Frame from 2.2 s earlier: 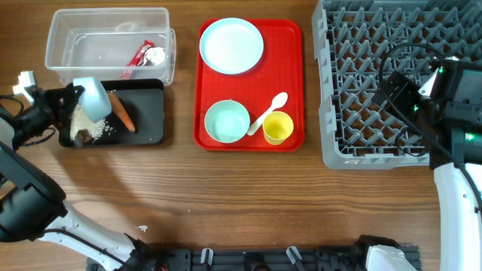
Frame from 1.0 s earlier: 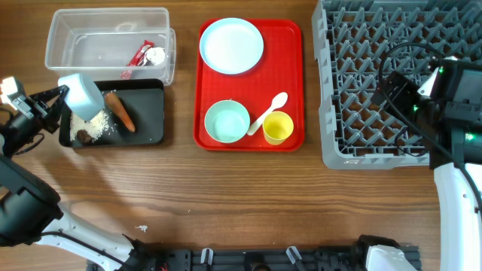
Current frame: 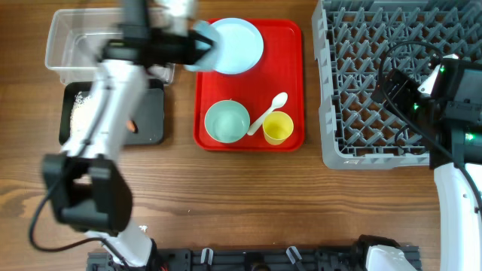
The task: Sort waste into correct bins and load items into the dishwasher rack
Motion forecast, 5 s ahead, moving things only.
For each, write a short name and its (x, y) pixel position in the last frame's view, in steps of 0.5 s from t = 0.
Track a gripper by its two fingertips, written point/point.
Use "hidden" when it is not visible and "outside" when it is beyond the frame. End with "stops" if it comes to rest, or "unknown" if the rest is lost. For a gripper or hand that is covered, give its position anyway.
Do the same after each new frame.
light blue bowl: (203, 47) (242, 65) (260, 78) (263, 84) stops
yellow cup: (278, 127) (278, 127) (278, 127) (278, 127) (278, 127) (278, 127) (271, 113) (260, 75) (259, 69) (263, 69) (281, 65)
robot's left gripper: (221, 46)/(221, 46) (268, 79)/(268, 79) (275, 87)/(280, 91) (259, 82)/(280, 92) (252, 95)/(278, 106) (256, 118)/(272, 125) (264, 117)/(264, 117) (247, 70)/(247, 70) (260, 74)/(260, 74) (261, 74)/(261, 74) (256, 71)/(256, 71)
robot's right gripper: (379, 81)/(414, 103) (379, 81)/(414, 103) (379, 81)/(414, 103) (378, 82)/(414, 104) (378, 82)/(414, 103) (376, 83)/(412, 104) (370, 84)/(406, 102) (315, 72)/(338, 56) (269, 84)/(279, 58) (264, 83)/(268, 65) (270, 79)/(275, 63)

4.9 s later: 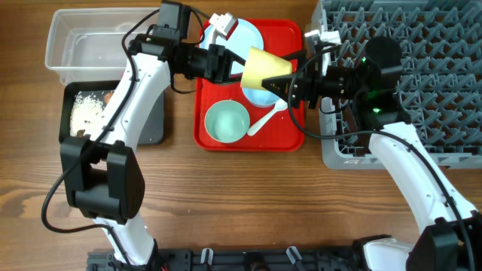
yellow cup: (266, 70) (322, 51) (346, 72) (352, 95) (359, 119) (359, 131) (354, 135) (349, 139) stops
robot's left gripper: (259, 73)/(259, 72) (247, 67)/(248, 67) (217, 67)/(226, 67) (150, 62)/(179, 61) (99, 88)/(133, 72) stops
robot's right gripper: (264, 82)/(268, 65) (323, 58)/(330, 54) (346, 71)/(362, 78) (376, 104)/(402, 114) (359, 116)/(384, 124) (349, 128)/(374, 135) (343, 121)/(380, 130) (308, 59)/(347, 59) (270, 75)/(289, 76) (278, 83)/(287, 84) (284, 82)/(284, 82)

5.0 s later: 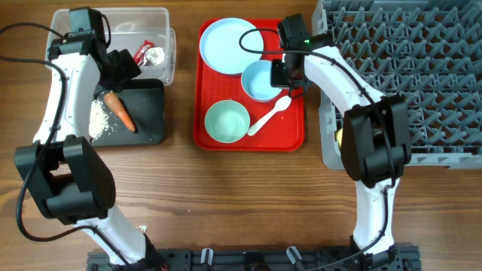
light blue bowl: (262, 81) (300, 20) hidden (369, 6) (366, 12) (360, 15) (354, 21) (342, 37) stops
robot's right gripper: (284, 82)/(284, 82) (342, 18)/(343, 18) outside outside (371, 2)/(371, 2) (362, 5)/outside outside outside (255, 31)/(290, 18) (248, 37)/(285, 39) (233, 85)/(269, 81)

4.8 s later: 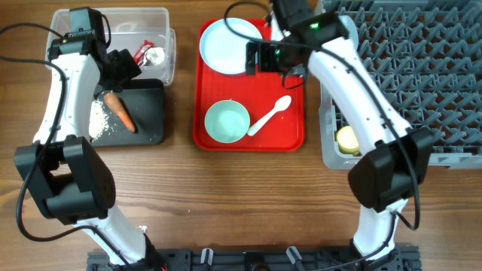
mint green bowl: (227, 121) (227, 121) (230, 123) (238, 110) (273, 68) (362, 42) (373, 50) (382, 57) (376, 61) (364, 67) hidden
robot's right gripper: (245, 71)/(281, 71) (236, 103)/(264, 96) (244, 118)/(254, 112) (252, 114)/(252, 114) (310, 49)/(311, 49) (417, 44)/(418, 44) (406, 35)/(407, 34) (382, 44)/(383, 44) (373, 46)/(373, 46) (352, 60)/(357, 50) (341, 71)/(355, 39)

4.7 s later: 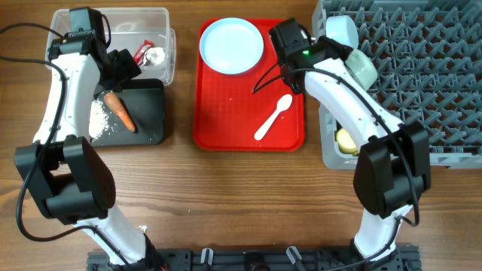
mint green bowl: (359, 70) hidden hidden hidden hidden (346, 90) stops
light blue plate: (231, 46) (231, 46) (231, 46) (231, 46) (231, 46) (231, 46) (230, 45) (229, 45) (231, 46) (234, 47) (250, 41)
robot's right gripper: (345, 62)/(351, 49) (337, 72)/(351, 37) (303, 34)/(330, 5) (232, 56)/(267, 37) (229, 37)/(264, 38) (241, 46)/(263, 60) (241, 57)/(256, 67) (246, 63)/(251, 66) (247, 78)/(247, 79) (249, 83)/(249, 83) (275, 43)/(276, 43)

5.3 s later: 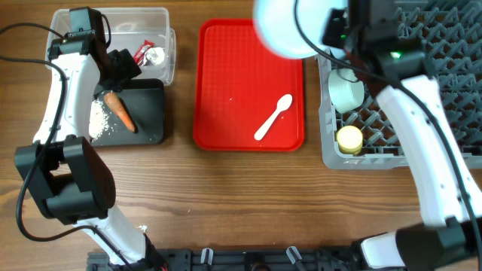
light blue plate: (294, 20) (429, 15) (407, 26) (402, 33) (398, 39) (399, 39) (402, 41) (397, 45) (392, 50) stops
robot's right gripper: (339, 20)/(339, 20) (463, 18)/(463, 19) (441, 9)/(441, 9) (424, 6)/(425, 6) (421, 11)/(421, 10) (422, 6)/(422, 6) (428, 10)/(428, 10) (399, 28)/(422, 13) (385, 25)/(426, 5) (313, 17)/(354, 9) (249, 91)/(276, 102)

